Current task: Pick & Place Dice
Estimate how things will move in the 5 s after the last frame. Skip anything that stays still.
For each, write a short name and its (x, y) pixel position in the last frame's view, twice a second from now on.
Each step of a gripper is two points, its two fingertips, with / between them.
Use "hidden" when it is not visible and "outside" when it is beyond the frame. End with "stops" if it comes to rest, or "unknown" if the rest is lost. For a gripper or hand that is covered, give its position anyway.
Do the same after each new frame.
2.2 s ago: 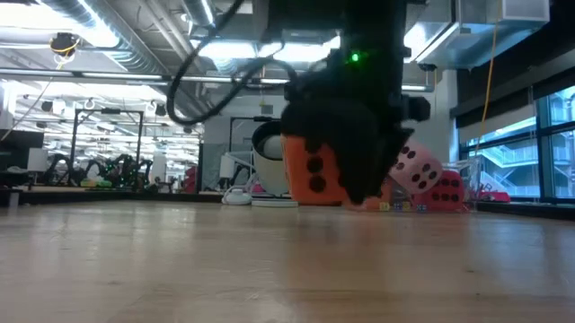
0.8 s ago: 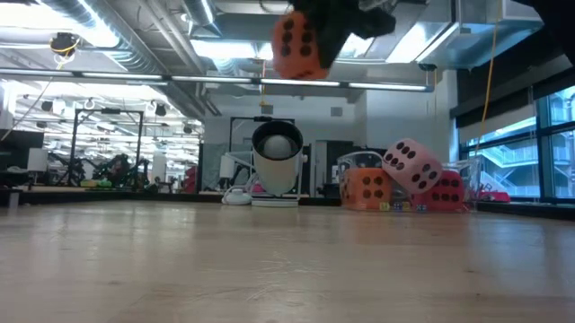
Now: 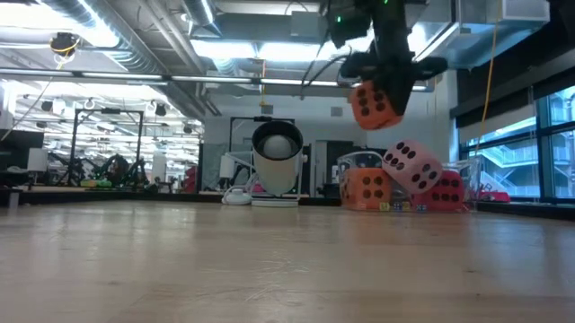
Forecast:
large orange die with black pips: (376, 104) (368, 138) (366, 141) stops
robot's left gripper: outside outside outside outside outside outside outside outside outside outside (185, 33)/(185, 32)
robot's right gripper: (400, 114)/(400, 114) (392, 146)/(392, 146) (396, 153)/(396, 153) (397, 144)/(402, 144) (389, 135)/(405, 137) (385, 51)/(399, 58) outside outside/(469, 5) (481, 47)/(488, 66) (488, 29)/(484, 53) (499, 42)/(493, 65)

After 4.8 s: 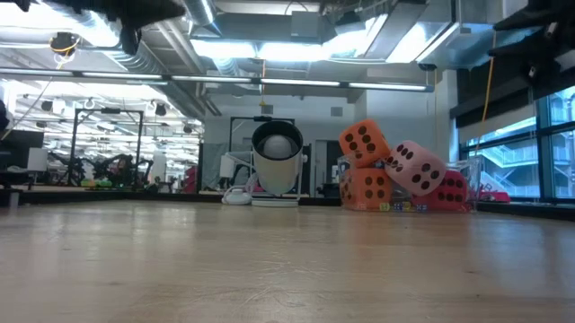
robot's left gripper: (187, 13)/(187, 13) (175, 52)/(175, 51) (149, 57)/(149, 57) (150, 76)/(150, 75) (151, 91)/(151, 90) (148, 110)/(148, 110) (156, 113)/(155, 113) stops
robot's right gripper: (494, 28)/(487, 52) (492, 63)/(489, 84) (477, 81)/(475, 100) (467, 87)/(465, 106) (467, 86)/(464, 105) (466, 95)/(462, 108) stops

